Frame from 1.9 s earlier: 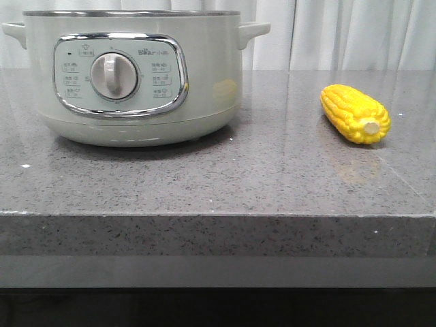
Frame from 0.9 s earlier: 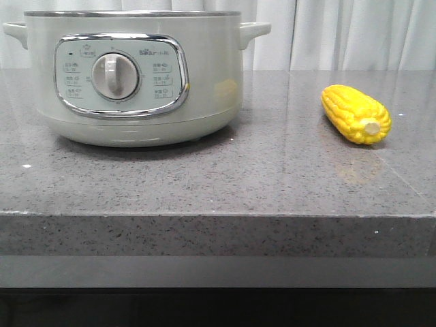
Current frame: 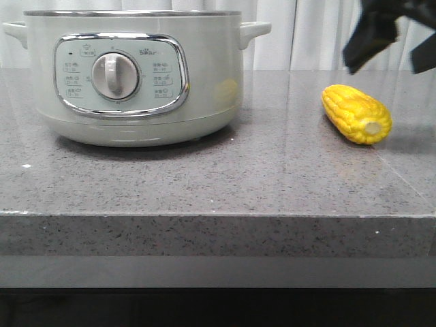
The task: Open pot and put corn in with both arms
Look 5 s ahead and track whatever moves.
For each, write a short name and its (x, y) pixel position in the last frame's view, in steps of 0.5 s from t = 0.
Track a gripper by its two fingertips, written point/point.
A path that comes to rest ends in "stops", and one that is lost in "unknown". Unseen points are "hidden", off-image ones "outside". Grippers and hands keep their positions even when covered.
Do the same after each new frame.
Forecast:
yellow corn cob: (355, 114) (355, 114) (333, 81) (213, 25) hidden hidden hidden hidden hidden hidden hidden
right gripper: (350, 72)/(416, 71) (333, 99)/(377, 93) (324, 88)/(360, 80) outside outside outside outside outside outside outside outside

